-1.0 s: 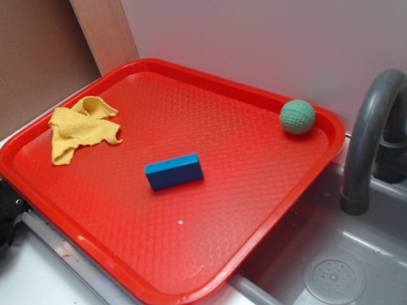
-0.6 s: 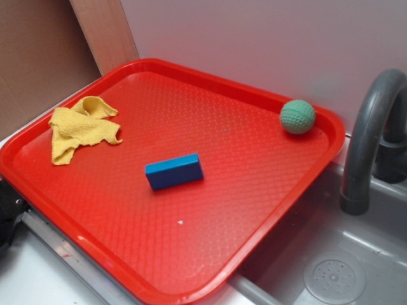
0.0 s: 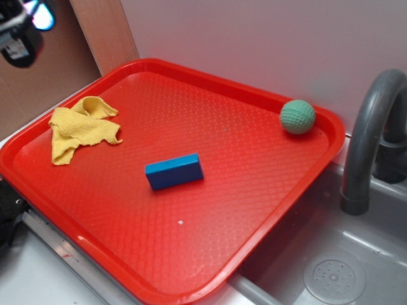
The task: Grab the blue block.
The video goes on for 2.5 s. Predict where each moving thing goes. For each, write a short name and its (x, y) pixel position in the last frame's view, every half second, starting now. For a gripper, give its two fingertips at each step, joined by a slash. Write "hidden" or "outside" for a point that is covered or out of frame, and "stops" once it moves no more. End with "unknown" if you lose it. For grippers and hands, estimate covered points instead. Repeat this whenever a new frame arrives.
blue block: (174, 172) (174, 172) (174, 172) (171, 167) (155, 146) (139, 126)
robot's right gripper: (48, 31)/(37, 55) (112, 76)/(103, 106) (144, 120)/(146, 149) (166, 154)/(165, 185) (169, 172)/(167, 197) (143, 147)/(146, 164)

